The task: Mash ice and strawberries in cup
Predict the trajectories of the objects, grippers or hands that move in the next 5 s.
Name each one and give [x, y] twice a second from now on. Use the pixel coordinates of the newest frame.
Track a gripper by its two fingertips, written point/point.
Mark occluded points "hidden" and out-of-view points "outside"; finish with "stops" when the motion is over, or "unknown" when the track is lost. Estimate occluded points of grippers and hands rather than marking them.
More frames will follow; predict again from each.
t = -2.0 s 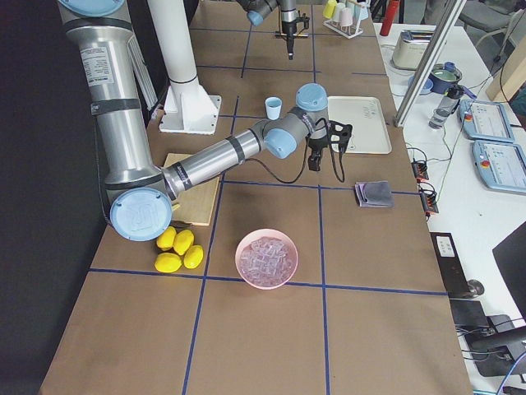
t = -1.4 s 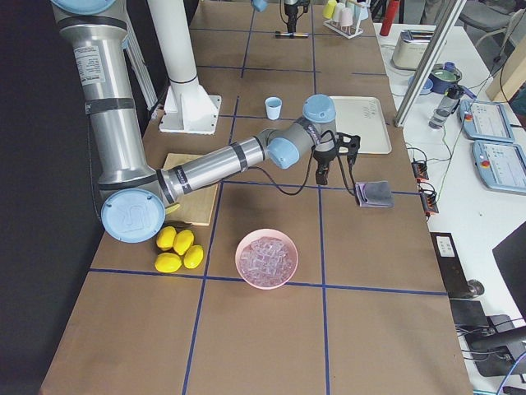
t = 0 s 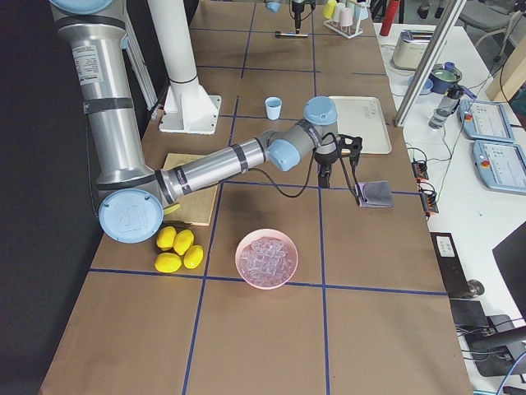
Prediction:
metal muddler with black tip: [291, 35] [291, 35] [291, 35] [292, 37] [293, 45] [295, 53] [295, 61] [286, 71] [285, 74] [282, 80] [278, 87]
robot's left gripper: [296, 27]/[296, 32] [295, 31]/[296, 37] [295, 34]/[295, 36] [297, 36]/[297, 38] [307, 36]/[306, 37] [305, 54]/[303, 55] [302, 61]/[298, 62] [295, 67]/[290, 69] [291, 67]/[287, 70] [287, 75]/[282, 77] [282, 81]/[277, 83]

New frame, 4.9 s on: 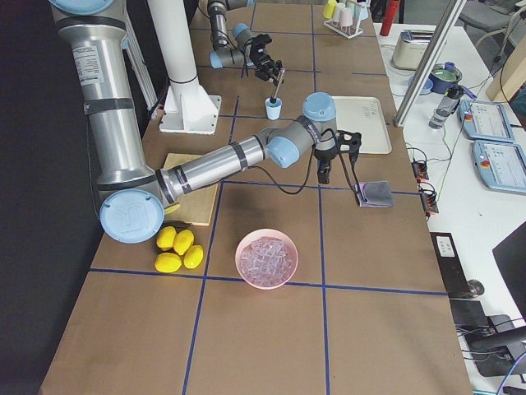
metal muddler with black tip: [278, 86] [277, 89] [276, 92] [275, 90] [275, 86] [284, 73] [293, 62] [300, 54] [302, 46] [298, 39] [293, 32]
robot's left gripper: [283, 80]/[278, 83] [281, 84]/[276, 86] [281, 87]/[276, 89] [280, 87]/[276, 89] [281, 77]/[276, 79] [291, 62]/[286, 65] [301, 57]/[297, 60] [308, 48]/[305, 51] [311, 40]/[309, 44] [309, 31]/[307, 35] [299, 27]/[297, 30]

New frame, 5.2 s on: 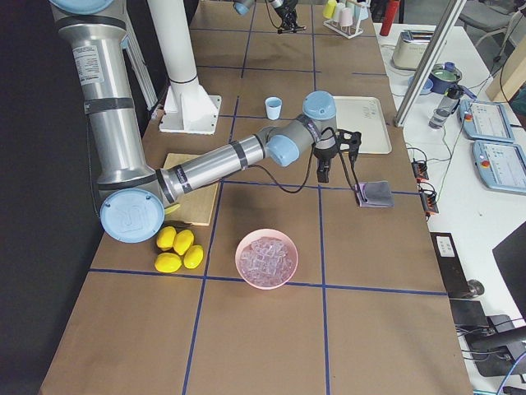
metal muddler with black tip: [292, 30] [283, 30] [277, 30] [277, 32] [277, 34] stops
robot's left gripper: [294, 26]/[292, 30] [285, 25]/[285, 28] [280, 29]/[280, 32] [280, 30]/[280, 33] [281, 32]/[281, 35] [281, 32]/[281, 35] [282, 33]/[282, 37] [282, 32]/[281, 38] [283, 28]/[281, 37] [286, 19]/[285, 26] [288, 8]/[286, 14]
robot's right gripper: [330, 158]/[326, 180] [330, 158]/[325, 180] [330, 158]/[325, 180] [330, 157]/[325, 180] [330, 157]/[325, 179] [330, 157]/[325, 179] [330, 156]/[325, 179] [330, 156]/[326, 179] [330, 156]/[325, 178] [326, 166]/[321, 189] [315, 190]/[312, 214]

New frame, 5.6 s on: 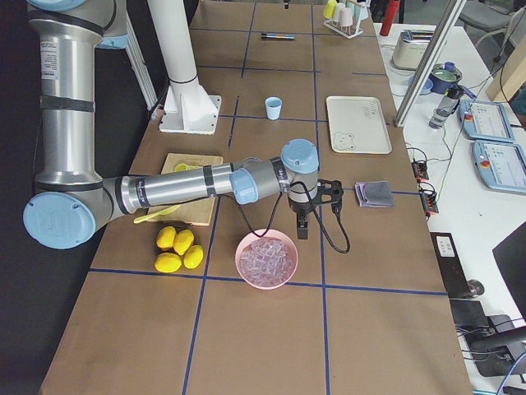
robot's right gripper: [303, 214]/[303, 240] [294, 228]/[296, 255] [283, 236]/[286, 264] [278, 240]/[281, 269] [276, 240]/[279, 269] [277, 237]/[279, 266] stops

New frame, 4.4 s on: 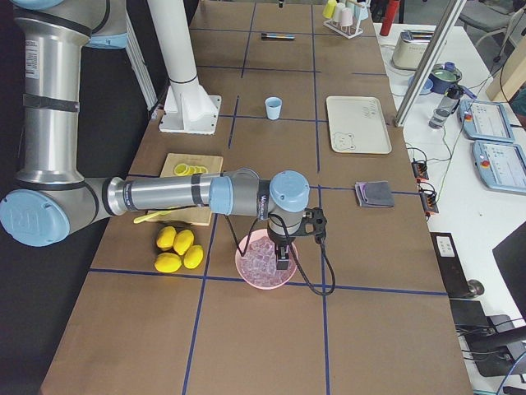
robot's right gripper: [278, 234]/[280, 263] [278, 234]/[280, 263] [278, 234]/[280, 262] [278, 234]/[280, 262] [278, 234]/[280, 263] [278, 234]/[280, 263] [277, 235]/[278, 264] [274, 240]/[276, 269] [272, 246]/[272, 275] [270, 249]/[270, 278] [269, 251]/[269, 280]

